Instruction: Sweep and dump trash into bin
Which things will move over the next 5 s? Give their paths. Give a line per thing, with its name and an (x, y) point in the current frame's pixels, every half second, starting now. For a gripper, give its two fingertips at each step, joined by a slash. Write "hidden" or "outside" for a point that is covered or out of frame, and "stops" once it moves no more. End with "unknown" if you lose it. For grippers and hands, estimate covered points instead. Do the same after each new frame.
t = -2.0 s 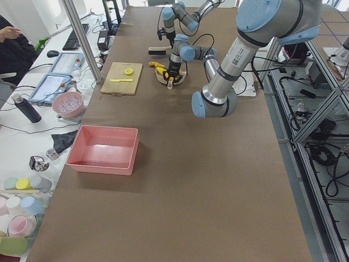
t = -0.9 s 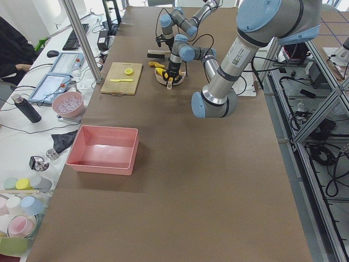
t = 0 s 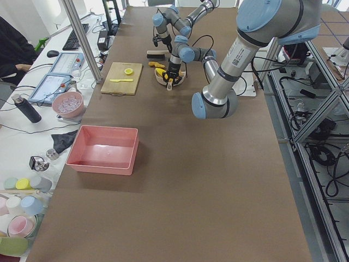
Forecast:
hand brush with black bristles: (159, 54) (160, 55) (161, 56) (163, 57) (165, 58) (164, 58) (163, 59) (163, 59) (163, 62) stops
robot's right gripper: (173, 56)/(173, 54) (175, 57)/(175, 55) (177, 59)/(177, 57) (179, 57)/(178, 55) (182, 58)/(181, 56) (177, 52)/(176, 50) (174, 55)/(174, 53) (178, 60)/(177, 58) (179, 61)/(178, 59) (180, 62)/(179, 60) (181, 63)/(180, 61)

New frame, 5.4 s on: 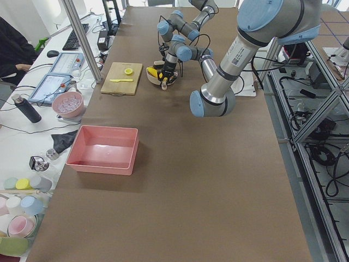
hand brush with black bristles: (165, 64) (164, 60) (163, 57) (162, 54) (160, 57) (159, 59) (159, 59) (160, 59) (160, 60) (161, 62) (162, 63)
robot's right gripper: (182, 63)/(181, 61) (182, 59)/(181, 57) (179, 54)/(178, 52) (176, 55)/(175, 53) (174, 58)/(174, 56) (175, 60)/(175, 58) (176, 59)/(175, 58) (176, 59)/(175, 58) (176, 59)/(175, 57) (176, 60)/(176, 58) (179, 63)/(178, 61)

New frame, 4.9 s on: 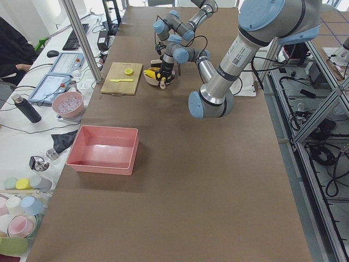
hand brush with black bristles: (162, 63) (163, 65) (165, 67) (166, 64) (166, 60) (166, 54) (164, 52) (161, 54) (158, 56) (158, 60) (161, 65)
robot's right gripper: (178, 62)/(177, 60) (181, 66)/(180, 64) (182, 67)/(181, 65) (183, 65)/(182, 64) (184, 60)/(183, 58) (184, 54)/(184, 53) (181, 50)/(180, 49) (173, 51)/(173, 49) (171, 57)/(170, 55) (175, 62)/(175, 60) (178, 65)/(177, 63)

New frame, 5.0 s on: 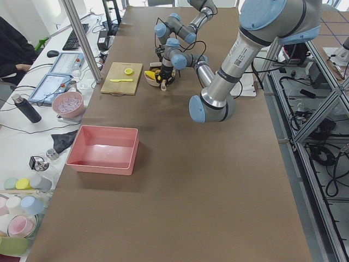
hand brush with black bristles: (161, 65) (162, 66) (162, 66) (162, 65) (161, 59) (160, 53) (159, 54) (158, 56) (158, 58) (159, 61) (160, 63)
robot's left gripper: (160, 88)/(165, 88) (160, 89)/(165, 89) (160, 87)/(165, 87) (160, 85)/(165, 85) (162, 84)/(167, 84) (164, 85)/(169, 86) (164, 86)/(168, 86) (162, 85)/(166, 85) (162, 82)/(166, 82) (164, 83)/(169, 83) (165, 82)/(170, 82)
robot's right gripper: (178, 65)/(177, 63) (179, 67)/(178, 65) (180, 66)/(179, 64) (179, 66)/(178, 64) (180, 61)/(179, 59) (177, 55)/(176, 53) (171, 55)/(170, 53) (172, 58)/(171, 56) (173, 59)/(172, 57) stops

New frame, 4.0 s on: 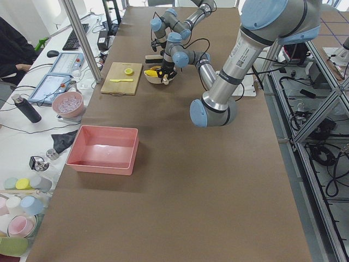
hand brush with black bristles: (158, 58) (159, 61) (160, 63) (161, 65) (161, 65) (162, 64) (161, 56) (158, 44) (154, 31) (151, 20) (149, 10)
beige dustpan: (160, 75) (162, 75) (163, 75) (164, 75) (164, 74) (164, 73) (165, 70) (165, 67) (165, 62) (157, 61) (138, 62)
yellow toy corn: (154, 74) (155, 73) (156, 73) (157, 72) (156, 71) (155, 70) (156, 67) (156, 64) (156, 60) (148, 58) (129, 58)
toy ginger root: (158, 68) hidden hidden hidden hidden hidden hidden hidden hidden (158, 55) (139, 55)
robot's left gripper: (162, 82)/(166, 82) (164, 83)/(169, 83) (165, 82)/(170, 82) (165, 81)/(170, 82) (165, 81)/(170, 82) (165, 78)/(170, 79) (166, 76)/(171, 76) (167, 73)/(172, 74) (167, 68)/(172, 68) (162, 64)/(167, 64) (145, 67)/(151, 67)
robot's right gripper: (173, 59)/(172, 57) (174, 60)/(173, 58) (174, 61)/(173, 59) (177, 67)/(176, 65) (178, 68)/(177, 66) (179, 65)/(178, 63) (178, 57)/(178, 55) (176, 50)/(175, 48) (171, 35)/(170, 34) (167, 26)/(167, 24) (164, 19)/(164, 17)

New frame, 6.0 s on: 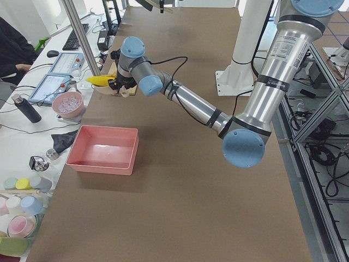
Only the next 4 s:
beige dustpan: (112, 85) (108, 108) (103, 130) (98, 150) (84, 152) (90, 152) (92, 155) (95, 157) (99, 152)
yellow toy corn: (101, 81) (98, 103) (94, 126) (90, 146) (75, 148) (83, 145) (90, 145) (99, 144) (114, 143)
toy ginger root: (112, 76) (108, 96) (103, 117) (98, 135) (85, 138) (93, 137) hidden hidden (89, 151)
small toy potato: hidden hidden hidden (85, 139) (72, 142) (80, 141) (81, 146) (83, 151) (85, 157)
robot's left gripper: (118, 93)/(125, 92) (116, 117)/(123, 116) (113, 144)/(121, 142) (106, 162)/(114, 159) (94, 158)/(102, 156) (99, 157)/(107, 156) (100, 162)/(109, 161) (100, 158)/(108, 159) (103, 150)/(111, 151)

